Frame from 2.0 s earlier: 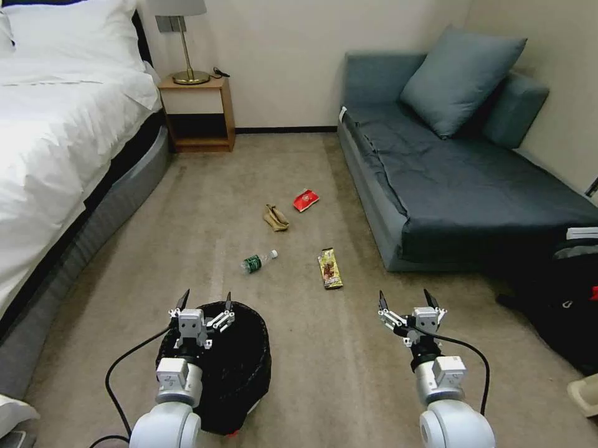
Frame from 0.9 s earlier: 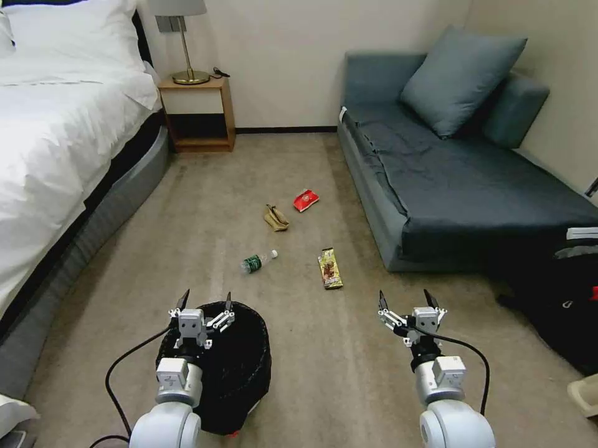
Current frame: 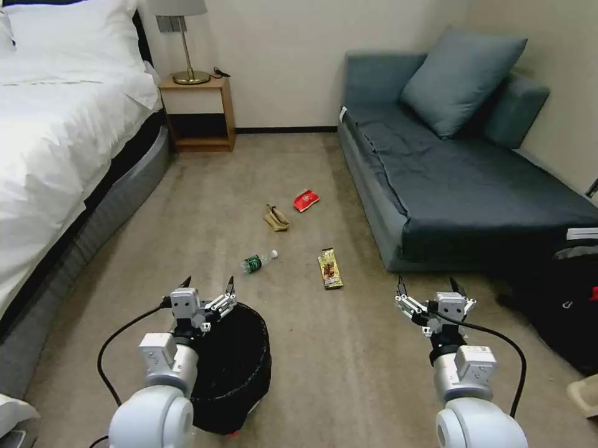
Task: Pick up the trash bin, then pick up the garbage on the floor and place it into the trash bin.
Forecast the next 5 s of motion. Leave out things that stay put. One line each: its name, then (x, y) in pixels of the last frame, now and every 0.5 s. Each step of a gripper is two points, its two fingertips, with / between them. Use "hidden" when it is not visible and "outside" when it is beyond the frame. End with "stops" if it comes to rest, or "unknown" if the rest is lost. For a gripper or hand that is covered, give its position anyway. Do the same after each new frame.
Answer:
black trash bin: (216, 367) (216, 367) (216, 367) (216, 367) (218, 367) (220, 367) (211, 363) (177, 336) (157, 321) stops
yellow snack wrapper: (330, 269) (330, 269) (330, 269) (330, 269) (330, 269) (330, 269) (330, 269) (330, 269) (330, 269) (332, 283) (338, 325)
plastic bottle with green label: (258, 262) (258, 262) (258, 262) (258, 262) (258, 262) (258, 262) (258, 262) (258, 262) (258, 263) (256, 276) (252, 317)
red snack packet: (306, 200) (306, 200) (306, 200) (306, 200) (306, 200) (306, 200) (306, 200) (306, 200) (306, 200) (307, 209) (309, 232)
crumpled brown paper bag: (276, 218) (276, 218) (276, 218) (276, 218) (276, 218) (276, 218) (276, 218) (276, 218) (275, 219) (275, 228) (274, 256)
robot's left gripper: (188, 283)/(232, 281) (165, 298)/(210, 295) (152, 334)/(198, 325) (150, 351)/(193, 340) (164, 357)/(191, 350) (174, 361)/(180, 359) (176, 362)/(177, 362) (121, 324)/(122, 324) (103, 315)/(104, 315) stops
robot's right gripper: (450, 279)/(400, 278) (447, 284)/(398, 283) (448, 281)/(400, 281) (444, 282)/(397, 281) (444, 282)/(397, 281) (444, 282)/(397, 282) (444, 282)/(397, 281) (440, 271)/(394, 270) (426, 267)/(382, 269) (420, 269)/(376, 273) (418, 270)/(374, 274)

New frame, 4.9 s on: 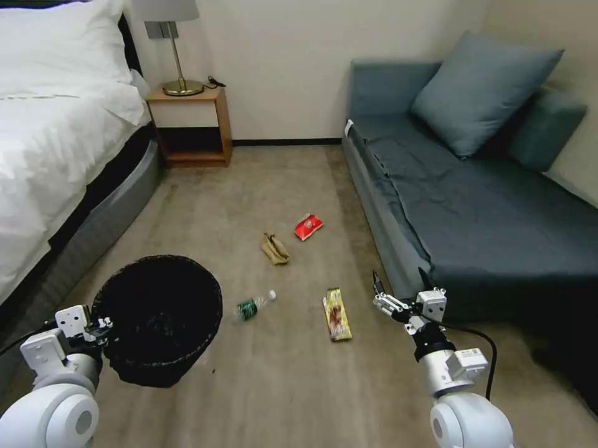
black trash bin: (157, 319) (160, 316) (150, 313) (145, 315) (140, 321) (134, 325) (133, 326) (136, 325) (137, 325) (140, 324) (143, 323)
yellow snack wrapper: (336, 315) (345, 368) stops
plastic bottle with green label: (253, 306) (247, 358) stops
red snack packet: (308, 227) (310, 255) stops
crumpled brown paper bag: (274, 249) (273, 284) stops
robot's left gripper: (104, 315)/(105, 315) (107, 313)/(108, 312) (96, 309)/(98, 309) (95, 317)/(96, 317) (86, 324)/(87, 323) (78, 327)/(79, 327) (77, 328)/(78, 328) (82, 326)/(83, 326) (82, 326)/(83, 326) (85, 325)/(86, 324) (87, 324)/(89, 324)
robot's right gripper: (418, 270)/(375, 274) (417, 267)/(373, 272) (387, 279)/(350, 280) (359, 333)/(329, 333) (362, 353)/(333, 357) (348, 361)/(321, 367) (349, 360)/(323, 367) (359, 355)/(333, 363) (351, 359)/(333, 365) (351, 360)/(336, 364) (347, 362)/(347, 362)

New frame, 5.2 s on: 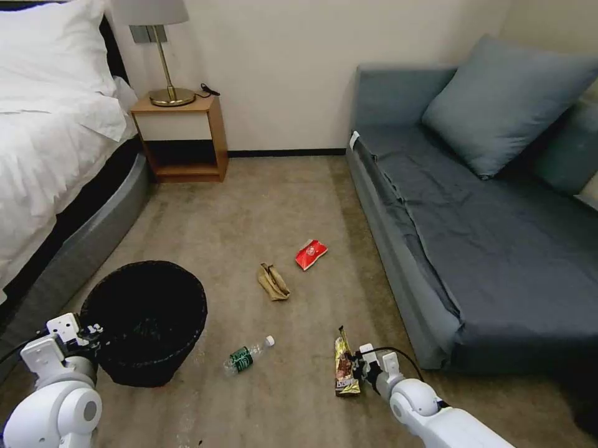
black trash bin: (144, 323) (165, 319) (187, 320) (186, 319) (185, 318) (177, 315) (171, 312) (167, 313) (159, 317) stops
yellow snack wrapper: (347, 365) (309, 304) (200, 293) (195, 306) (190, 319) (179, 316) (174, 314) (171, 314) (164, 318) stops
robot's left gripper: (90, 323)/(92, 323) (113, 318)/(115, 317) (139, 315)/(140, 314) (139, 312)/(140, 312) (139, 312)/(141, 312) (126, 310)/(127, 310) (119, 309)/(120, 308) (117, 310)/(118, 309) (105, 317)/(106, 317) stops
robot's right gripper: (349, 358)/(349, 358) (315, 298)/(315, 298) (214, 281)/(214, 281) (182, 314)/(180, 315) (194, 294)/(169, 307) (282, 243)/(246, 255) (297, 306)/(275, 333) (268, 333)/(262, 371) (235, 348)/(235, 387) (241, 346)/(242, 381) (246, 346)/(246, 377)

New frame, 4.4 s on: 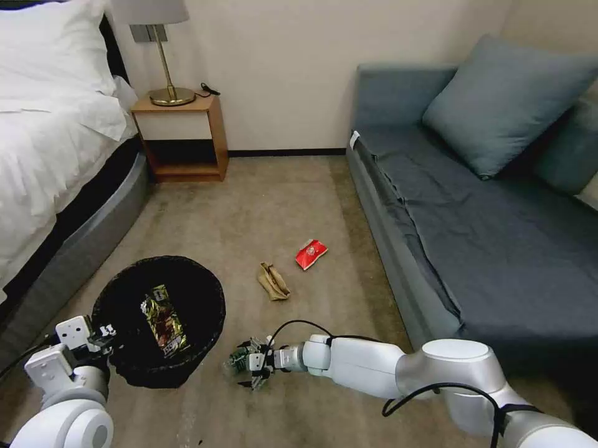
black trash bin: (159, 321) (159, 321) (159, 321) (159, 321) (160, 320) (163, 318) (165, 317) (168, 318) (169, 318) (167, 315) (168, 312)
plastic bottle with green label: (247, 357) (246, 360) (246, 363) (276, 325) (274, 298) (210, 300) (147, 301) (175, 323) (188, 334) (187, 331) (189, 328)
robot's left gripper: (104, 321)/(105, 321) (104, 321)/(105, 320) (104, 321)/(106, 321) (101, 321)/(102, 321) (107, 320)/(108, 319) (109, 319)/(111, 319) (113, 318)/(114, 318) (116, 317)/(117, 317) (116, 317)/(117, 316) (111, 313)/(112, 313) (118, 312)/(119, 312)
robot's right gripper: (240, 348)/(240, 384) (246, 344)/(246, 378) (245, 356)/(246, 371) (258, 350)/(258, 356) (295, 265)/(294, 270) (187, 245)/(183, 251) (153, 303)/(149, 310) (163, 293)/(148, 318) (165, 255)/(133, 297) (295, 190)/(256, 215) (397, 226)/(350, 230)

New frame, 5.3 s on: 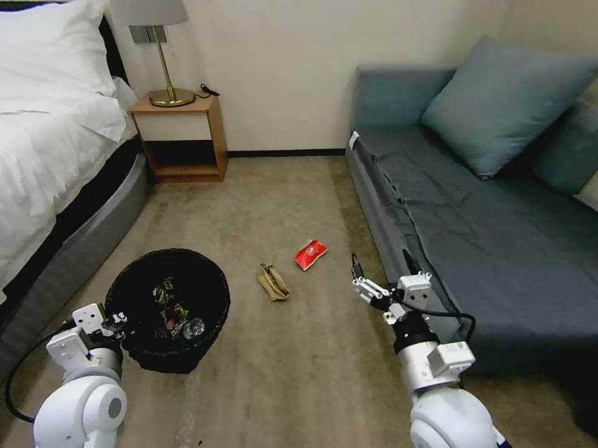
black trash bin: (167, 310) (165, 309) (165, 310) (165, 309) (164, 312) (162, 315) (158, 317) (154, 320) (155, 318) stops
yellow snack wrapper: (171, 311) (168, 309) (169, 310) (169, 310) (167, 312) (164, 315) (161, 317) (157, 318) (158, 316) stops
red snack packet: (310, 254) (310, 256) (312, 285) (312, 315) (312, 325) (312, 324) (312, 324) (312, 324) (312, 324) (311, 325) (308, 321)
crumpled brown paper bag: (273, 283) (273, 285) (269, 321) (266, 358) (264, 371) stops
robot's left gripper: (117, 311)/(118, 310) (113, 310)/(115, 309) (113, 311)/(115, 310) (114, 312)/(115, 312) (112, 312)/(114, 312) (111, 317)/(112, 317) (105, 320)/(107, 320) (100, 324)/(101, 324) (102, 322)/(103, 321) stops
robot's right gripper: (403, 251)/(355, 254) (394, 252)/(345, 260) (390, 254)/(342, 262) (386, 254)/(338, 264) (346, 256)/(307, 264) (314, 267)/(295, 295) (306, 286)/(309, 317) (291, 295)/(296, 326) (300, 299)/(306, 328) (304, 311)/(307, 329) (304, 320)/(305, 326)

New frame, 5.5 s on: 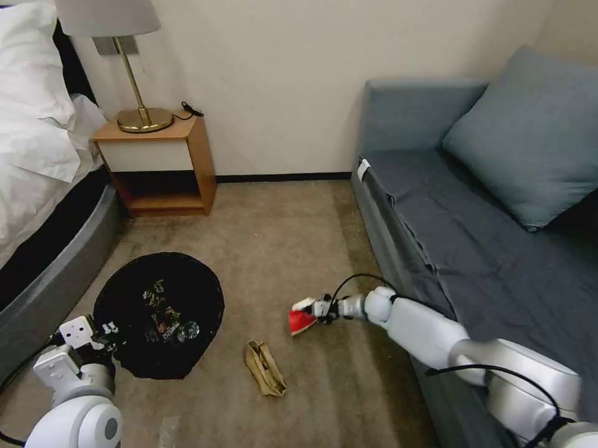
red snack packet: (306, 316) (239, 269) (156, 250) (155, 295) (156, 332) (164, 333) stops
robot's right gripper: (303, 314)/(303, 314) (305, 216)/(305, 216) (175, 235)/(174, 235) (153, 305)/(152, 306) (166, 268)/(151, 293) (316, 193)/(284, 215) (309, 312)/(279, 332) (302, 354)/(275, 378) (284, 358)/(261, 380) (284, 365)/(268, 381) (280, 370)/(278, 372)

